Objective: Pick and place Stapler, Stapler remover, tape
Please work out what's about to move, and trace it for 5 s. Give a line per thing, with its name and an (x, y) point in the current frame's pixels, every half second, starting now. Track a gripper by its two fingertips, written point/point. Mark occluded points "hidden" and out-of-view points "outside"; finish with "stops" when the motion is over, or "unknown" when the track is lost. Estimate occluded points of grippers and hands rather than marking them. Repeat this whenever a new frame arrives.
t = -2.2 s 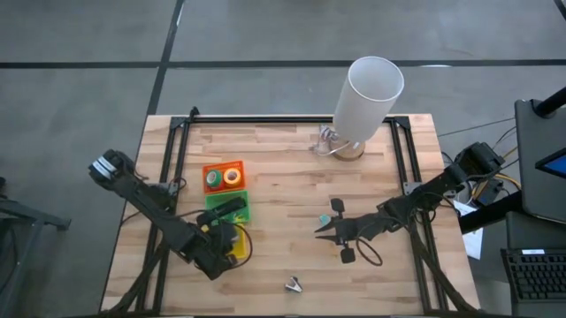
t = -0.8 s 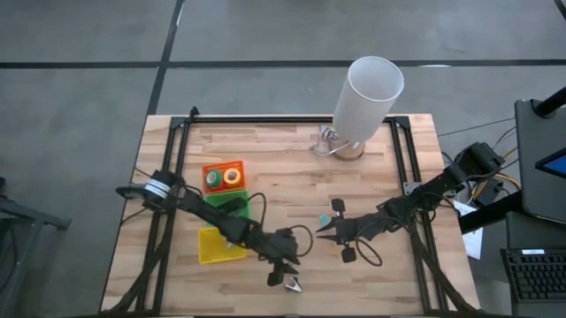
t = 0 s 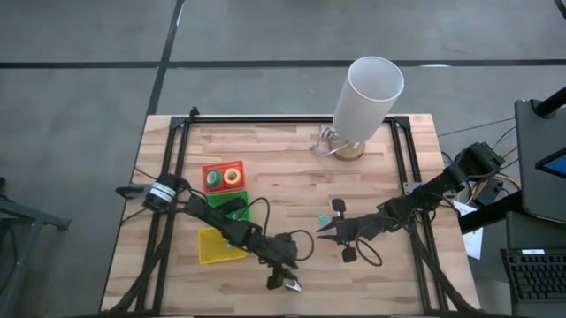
black and silver staple remover: (294, 284) (296, 283) (295, 280) (279, 273) (254, 260) (231, 250) (226, 250) hidden hidden hidden (230, 246)
robot's left gripper: (297, 269)/(295, 279) (298, 273)/(297, 279) (298, 275)/(298, 276) (284, 268)/(284, 268) (258, 248)/(258, 249) (236, 236)/(236, 238) (228, 233)/(229, 234) (231, 234)/(232, 235) (236, 225)/(241, 232) (269, 203)/(275, 211) (293, 205)/(299, 211)

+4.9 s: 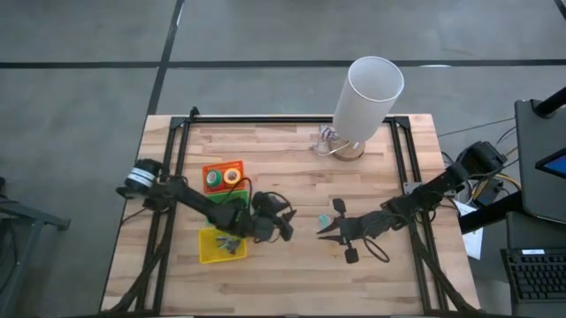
robot's left gripper: (289, 204)/(295, 210) (300, 202)/(305, 208) (312, 208)/(317, 212) (322, 216)/(327, 221) (322, 217)/(325, 220) (324, 218)/(325, 219) (322, 225)/(323, 225) (309, 233)/(309, 233) (269, 245)/(269, 245) (234, 238)/(234, 239) (232, 232)/(235, 238)
robot's right gripper: (317, 237)/(317, 234) (337, 217)/(337, 217) (346, 205)/(346, 205) stops

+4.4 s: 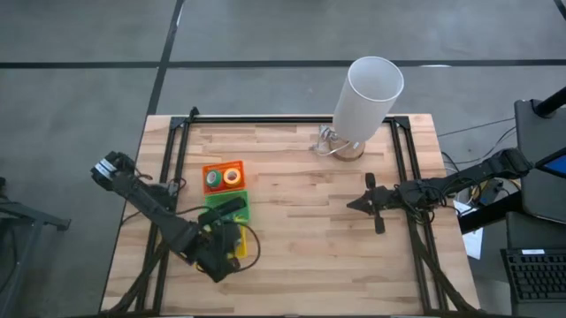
robot's left gripper: (237, 239)/(237, 239) (232, 235)/(234, 239) (279, 233)/(279, 235) (265, 202)/(265, 202) (238, 193)/(238, 194) (230, 192)/(230, 193) stops
robot's right gripper: (347, 206)/(347, 206) (347, 206)/(347, 206) (347, 205)/(347, 205) (348, 200)/(348, 200) (348, 200)/(348, 200) (348, 200)/(348, 200) (348, 200)/(348, 200) (348, 198)/(348, 198) (349, 200)/(349, 200) (356, 199)/(356, 199) (356, 199)/(356, 199)

